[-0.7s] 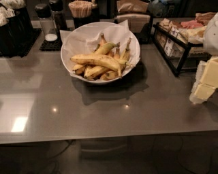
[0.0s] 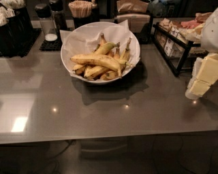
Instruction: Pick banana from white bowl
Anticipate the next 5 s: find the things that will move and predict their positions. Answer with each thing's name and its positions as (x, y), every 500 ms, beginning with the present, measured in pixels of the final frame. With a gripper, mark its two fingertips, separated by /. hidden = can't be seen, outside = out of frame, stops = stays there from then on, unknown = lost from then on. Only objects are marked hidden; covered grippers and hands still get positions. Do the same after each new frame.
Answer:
robot gripper: (190, 96)/(201, 41) (177, 85)/(183, 33) (165, 74)/(164, 24) (151, 74)/(153, 27) (139, 74)/(139, 28) (127, 77)/(126, 32) (117, 77)/(116, 34) (113, 76)/(112, 35) (109, 73)/(108, 37) (107, 71)/(106, 39) (103, 70)/(101, 40)

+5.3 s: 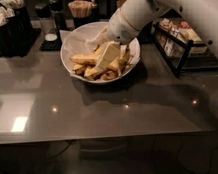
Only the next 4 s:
yellow banana: (99, 60) (99, 60) (99, 60) (99, 60) (99, 60) (101, 60) (104, 59) (105, 57) (113, 59)
robot gripper: (99, 69)/(97, 41) (96, 68)/(94, 43) (95, 69)/(92, 45) (95, 70)/(93, 48) (96, 70)/(95, 52) (98, 67)/(96, 53) (102, 64)/(98, 52) (104, 61)/(101, 49) (111, 64)/(109, 51)

